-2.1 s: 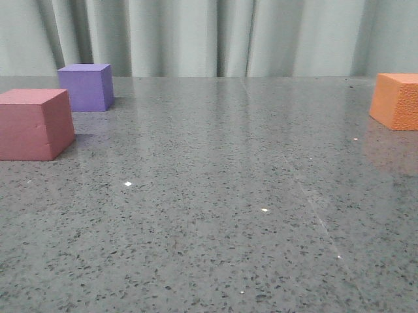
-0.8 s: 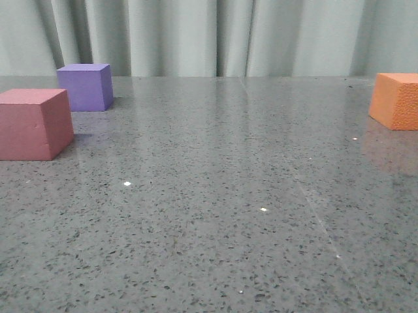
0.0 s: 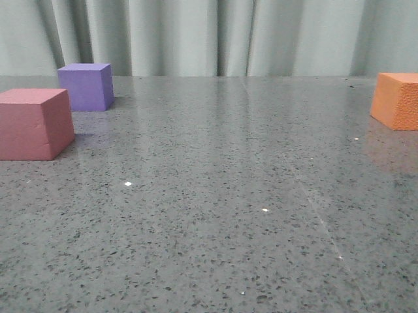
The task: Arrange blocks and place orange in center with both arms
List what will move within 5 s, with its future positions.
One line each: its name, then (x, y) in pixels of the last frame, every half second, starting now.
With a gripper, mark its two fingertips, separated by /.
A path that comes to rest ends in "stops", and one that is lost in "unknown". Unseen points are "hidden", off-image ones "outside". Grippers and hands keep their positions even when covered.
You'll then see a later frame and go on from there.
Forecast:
orange foam block: (404, 102) (404, 102) (404, 102) (404, 102) (372, 101) (292, 100) (213, 98) (197, 102) stops
robot's right gripper: outside outside (392, 38)/outside (381, 76)/outside (385, 89)/outside (273, 29)/(307, 35) (178, 74)/(214, 78) (179, 86)/(218, 90) (171, 23)/(222, 27) outside outside

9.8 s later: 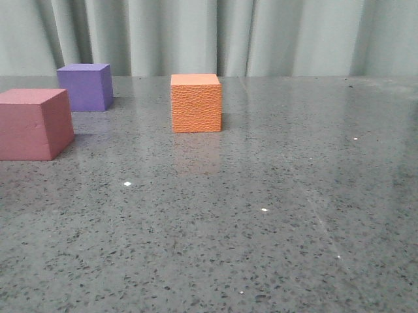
orange foam block: (196, 103) (196, 103) (196, 103) (196, 103) (196, 103) (196, 103) (173, 65) (150, 27) (65, 32) (50, 46) (57, 71)
robot's left gripper: outside outside outside (161, 38)/(209, 27) (170, 54)/(218, 47) (171, 89)/(218, 85) (180, 100)/(211, 98) (154, 21)/(187, 21) (49, 27)/(84, 26) (42, 37)/(75, 35) (51, 61)/(83, 61)

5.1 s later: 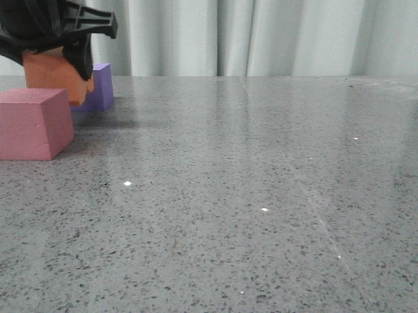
orange foam block: (58, 77) (64, 98) (66, 101) stops
robot's left gripper: (51, 68)/(83, 68) (58, 90)/(89, 89) (57, 96)/(105, 94) (40, 47)/(96, 40) outside outside outside outside outside outside outside

